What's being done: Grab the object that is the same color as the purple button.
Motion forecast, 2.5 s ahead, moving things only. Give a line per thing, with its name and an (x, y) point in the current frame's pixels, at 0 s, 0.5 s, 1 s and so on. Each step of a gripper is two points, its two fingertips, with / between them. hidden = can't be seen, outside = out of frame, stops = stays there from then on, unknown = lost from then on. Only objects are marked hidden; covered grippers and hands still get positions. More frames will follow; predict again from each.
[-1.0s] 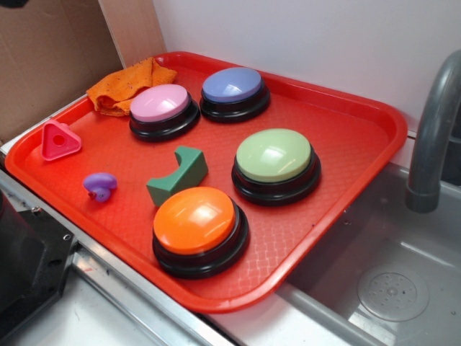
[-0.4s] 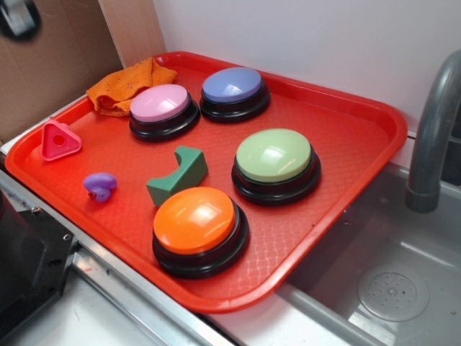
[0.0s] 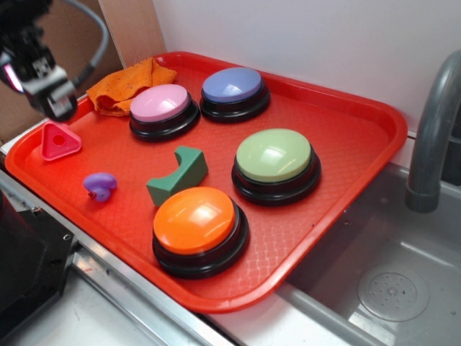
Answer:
small purple rubber duck: (100, 186) (100, 186) hidden hidden (82, 123) (99, 58)
robot's right gripper: (33, 89)/(64, 109) (62, 155)/(93, 181) (84, 177)/(115, 202) (86, 186)/(109, 201) (84, 128)/(114, 135) (100, 54)/(134, 59)

